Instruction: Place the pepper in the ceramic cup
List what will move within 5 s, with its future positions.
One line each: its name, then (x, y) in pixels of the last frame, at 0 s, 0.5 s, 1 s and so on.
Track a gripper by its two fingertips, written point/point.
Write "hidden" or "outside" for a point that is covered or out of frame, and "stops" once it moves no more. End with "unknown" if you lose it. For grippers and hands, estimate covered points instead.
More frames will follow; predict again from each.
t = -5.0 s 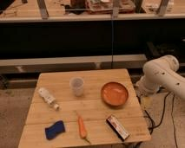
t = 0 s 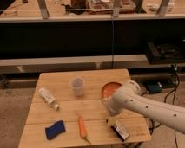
robot's right gripper: (108, 122)/(102, 101) (103, 124)/(98, 103) (99, 125)/(94, 105) (96, 127)/(91, 107) (93, 129)/(89, 109) (92, 130)/(88, 109) stops

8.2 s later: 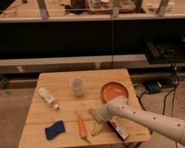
robot's right gripper: (91, 130)/(88, 110) (91, 130)/(88, 110) (91, 130)/(88, 110) (91, 130)/(88, 110) (91, 130)/(88, 110) (86, 126)/(78, 107) (77, 120)/(64, 102) (84, 116)/(64, 107) (87, 119)/(66, 113) (92, 120)/(72, 114) (93, 123)/(72, 119)

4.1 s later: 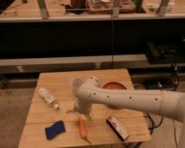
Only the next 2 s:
robot's right gripper: (88, 119)/(67, 113) (93, 121)/(72, 115) (93, 124)/(72, 120) (92, 131)/(72, 127) (91, 132)/(71, 127)

